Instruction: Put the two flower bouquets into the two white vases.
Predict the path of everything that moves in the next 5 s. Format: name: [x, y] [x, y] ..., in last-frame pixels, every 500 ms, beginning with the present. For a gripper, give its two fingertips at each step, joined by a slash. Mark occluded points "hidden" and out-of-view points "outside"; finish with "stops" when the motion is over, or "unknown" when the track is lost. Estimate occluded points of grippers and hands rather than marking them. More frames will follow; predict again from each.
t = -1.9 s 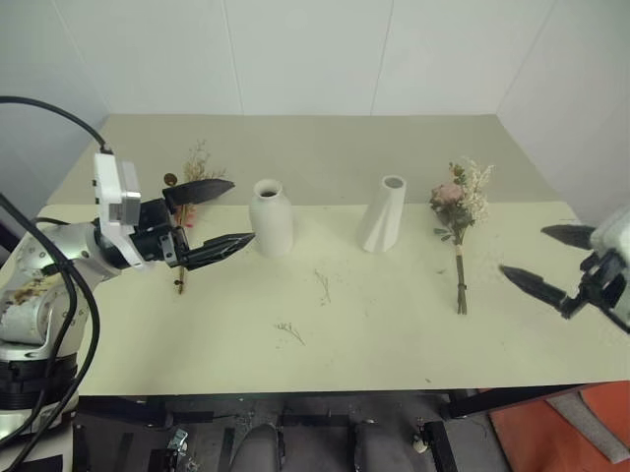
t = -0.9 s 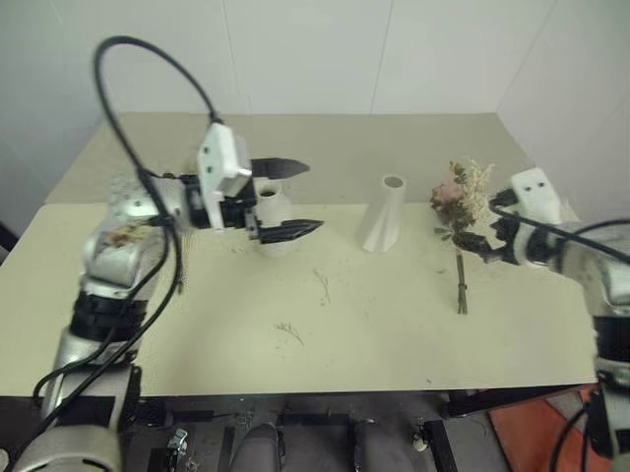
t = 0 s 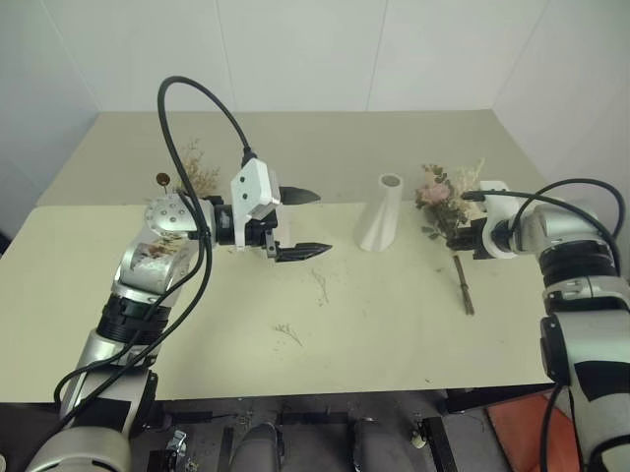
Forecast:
pink rose bouquet: [451, 223] [516, 86] [502, 26] [457, 33] [437, 53] [423, 73] [408, 93] [403, 99] [397, 111] [402, 113] [404, 113]
left gripper: [321, 198]/[332, 246] [318, 196]/[329, 244] [295, 193]/[309, 239] [284, 193]/[300, 239] [284, 193]/[300, 239] [285, 193]/[302, 238] [286, 193]/[303, 238] [246, 185]/[275, 219] [194, 176]/[240, 195] [163, 209]/[207, 220] [164, 225]/[205, 230]
right gripper: [450, 239]/[446, 245] [511, 115]/[504, 119] [485, 60]/[477, 60] [439, 62]/[431, 61] [419, 88]/[411, 88] [405, 117]/[397, 117] [391, 147]/[383, 147] [403, 173]/[386, 188] [417, 212]/[391, 247] [393, 226]/[371, 270] [387, 231]/[365, 276]

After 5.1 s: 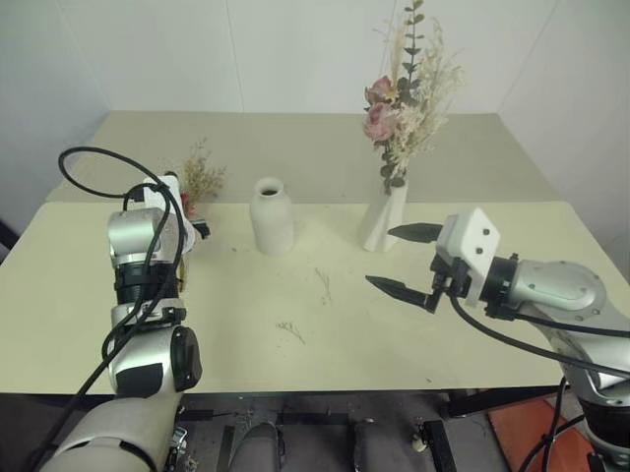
dried bouquet with red flowers: [188, 208] [200, 213] [195, 146] [193, 66] [207, 20] [222, 57] [253, 88] [232, 110] [225, 116] [257, 128] [251, 132]
left gripper: [165, 227]/[206, 230] [187, 239]/[199, 239] [199, 168]/[207, 167] [211, 84]/[217, 82] [236, 47]/[242, 43] [247, 98]/[253, 95] [265, 116]/[273, 115] [258, 147]/[285, 159] [220, 162]/[245, 191] [166, 209]/[191, 241] [154, 200]/[177, 237]
right gripper: [387, 232]/[365, 276] [392, 230]/[368, 274] [400, 233]/[374, 275] [410, 237]/[380, 277] [418, 241]/[385, 278] [414, 243]/[383, 280] [413, 242]/[382, 278] [417, 242]/[385, 276] [419, 239]/[388, 273] [441, 236]/[406, 270] [558, 231]/[517, 270]

